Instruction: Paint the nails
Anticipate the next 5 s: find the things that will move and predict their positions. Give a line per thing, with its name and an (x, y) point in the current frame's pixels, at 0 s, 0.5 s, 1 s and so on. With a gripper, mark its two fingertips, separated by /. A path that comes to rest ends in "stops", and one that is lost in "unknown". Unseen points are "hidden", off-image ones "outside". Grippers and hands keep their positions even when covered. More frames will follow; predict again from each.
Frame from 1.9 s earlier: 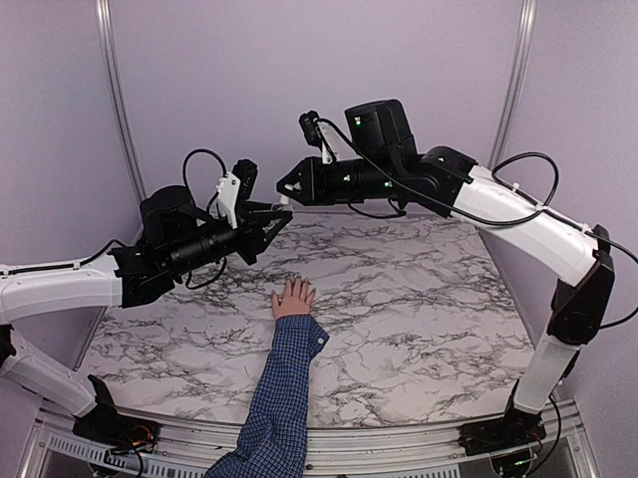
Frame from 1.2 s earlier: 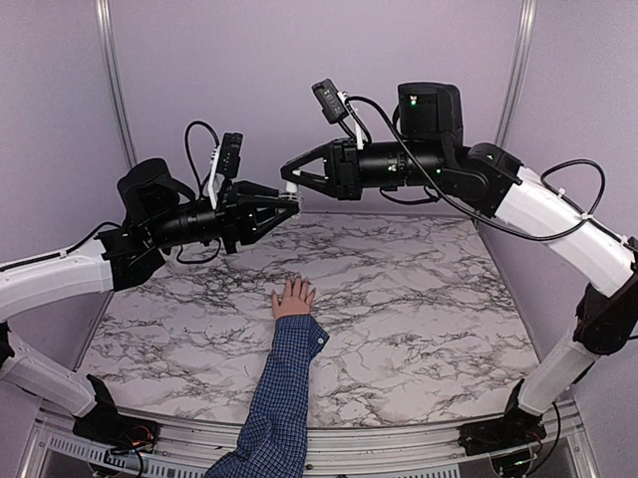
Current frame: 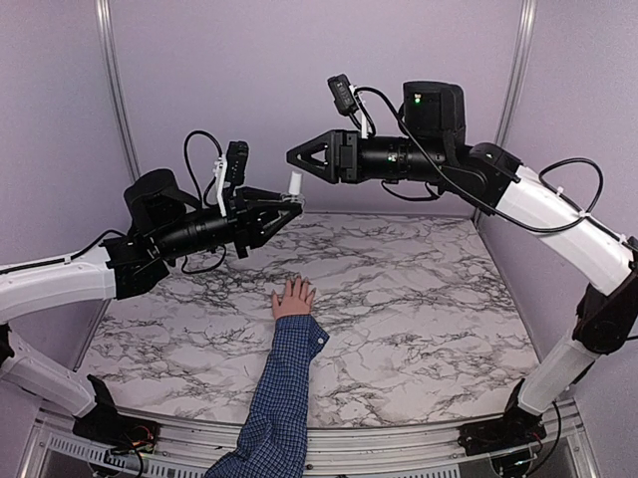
white brush cap: (295, 183) (294, 187) (296, 195) (294, 194) (292, 191) (295, 178) (291, 170) (297, 179) (290, 174) (289, 180) (290, 184)
robot's left gripper: (296, 202)/(299, 208) (295, 210)/(301, 215) (292, 211)/(299, 216) (291, 211)/(298, 216) (292, 209)/(298, 215) (301, 193)/(301, 200) (298, 196)/(294, 205) (301, 202)/(301, 210) (287, 187)/(292, 192) (288, 200)/(295, 205) (285, 202)/(293, 206)
robot's right gripper: (290, 156)/(304, 156) (283, 174)/(304, 178) (286, 179)/(300, 182) (292, 185)/(297, 186) (290, 180)/(294, 180) (294, 157)/(295, 155) (291, 155)/(290, 152) (294, 150)/(297, 141) (283, 143)/(305, 147) (281, 169)/(300, 171) (283, 175)/(296, 178)

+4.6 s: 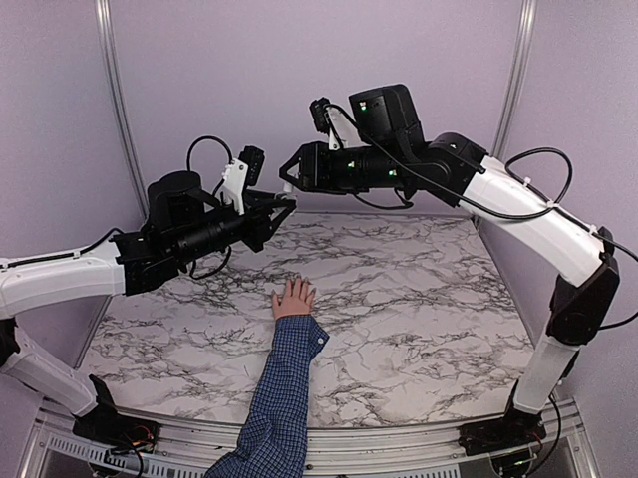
clear nail polish bottle: (286, 203) (286, 204) (286, 206) (288, 207) (286, 207) (289, 202) (289, 192) (291, 199) (290, 206) (289, 213) (288, 218)
white brush cap: (289, 183) (290, 185) (290, 187) (292, 188) (289, 187) (292, 180) (291, 166) (293, 171) (292, 179) (290, 188) (290, 194)
robot's left gripper: (286, 201)/(293, 205) (285, 202)/(293, 206) (288, 203)/(295, 208) (288, 204)/(296, 210) (287, 205)/(294, 210) (296, 201)/(299, 207) (297, 190)/(295, 198) (298, 195)/(296, 203) (297, 211)/(296, 219) (296, 213)/(294, 222) (293, 217)/(292, 225)
robot's right gripper: (282, 172)/(300, 175) (282, 175)/(295, 178) (283, 175)/(296, 178) (284, 178)/(294, 180) (284, 180)/(290, 180) (285, 168)/(289, 168) (284, 151)/(285, 149) (283, 156)/(289, 147) (285, 170)/(290, 159) (282, 196)/(286, 189) (284, 193)/(286, 189)

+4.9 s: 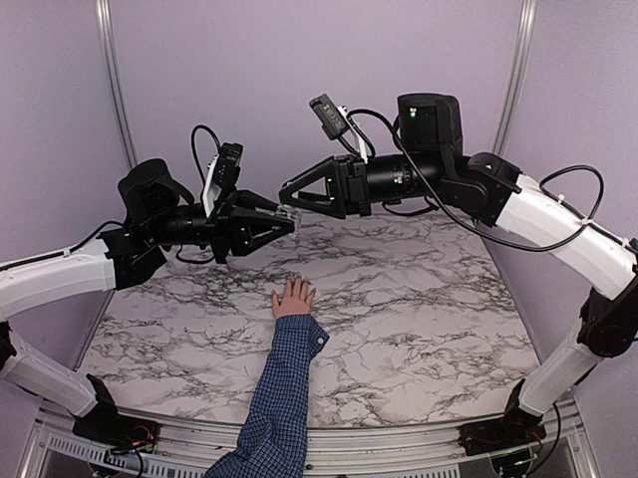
white brush cap: (289, 194) (290, 194) (290, 193) (290, 193) (290, 194) (290, 194) (290, 193) (293, 188) (295, 185) stops
robot's right gripper: (283, 195)/(286, 190) (286, 190)/(287, 188) (285, 191)/(287, 188) (286, 193)/(287, 190) (285, 194)/(287, 191) (285, 200)/(286, 198) (285, 197)/(286, 195) (286, 193)/(287, 190) (291, 182)/(292, 179) (291, 182)/(292, 179) (291, 174)/(293, 172)

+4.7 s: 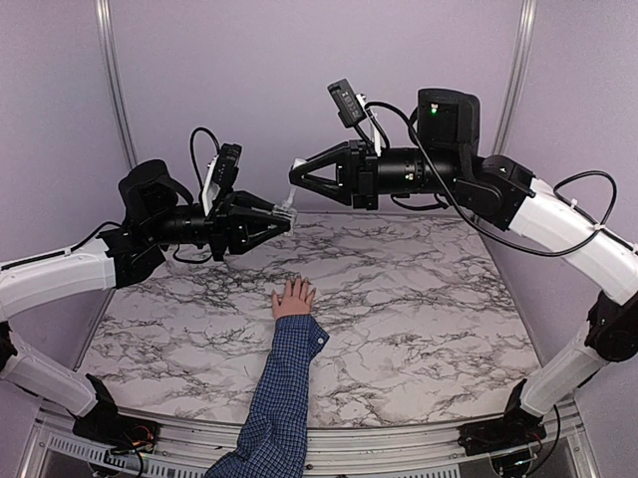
clear nail polish bottle: (284, 218) (284, 218) (283, 219) (282, 216) (278, 207) (273, 198) (266, 186) (255, 172) (249, 173) stops
white brush cap: (295, 181) (294, 183) (292, 184) (296, 182) (311, 172) (327, 162) (335, 178) (334, 222) (318, 246) (306, 238) (299, 248)
robot's left gripper: (289, 216)/(288, 224) (289, 218)/(287, 225) (289, 218)/(287, 225) (289, 217)/(288, 224) (289, 217)/(288, 225) (288, 212)/(287, 219) (268, 175)/(271, 178) (256, 168)/(259, 171) (250, 172)/(254, 174) (247, 175)/(251, 176) (245, 175)/(249, 176)
robot's right gripper: (291, 176)/(293, 173) (290, 175)/(292, 172) (287, 179)/(289, 176) (287, 182)/(288, 179) (287, 181)/(289, 178) (314, 143)/(315, 141) (343, 164)/(344, 163) (334, 220)/(335, 219) (317, 244)/(318, 242) (307, 238)/(308, 237) (299, 247)/(300, 246)

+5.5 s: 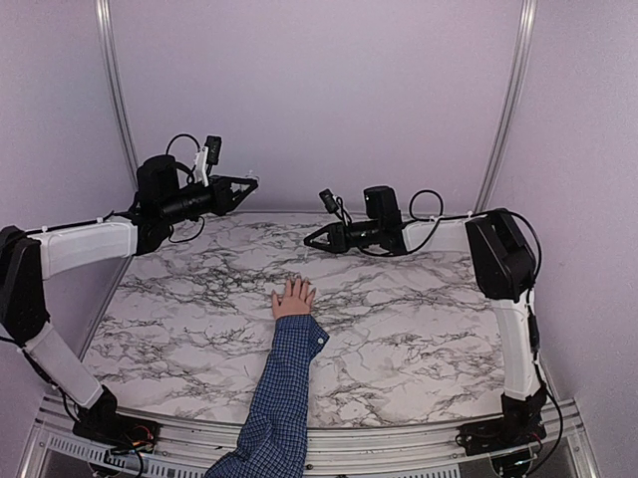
white brush cap: (307, 245) (300, 250) (296, 253) (296, 253) (296, 254) (294, 255) (294, 258) (298, 260) stops
robot's right gripper: (307, 243)/(308, 242) (297, 245)/(298, 245) (294, 251)/(296, 250) (297, 251)/(298, 250) (297, 252)/(298, 251) (293, 253)/(294, 252) (295, 256)/(297, 255) (300, 258)/(302, 257) stops

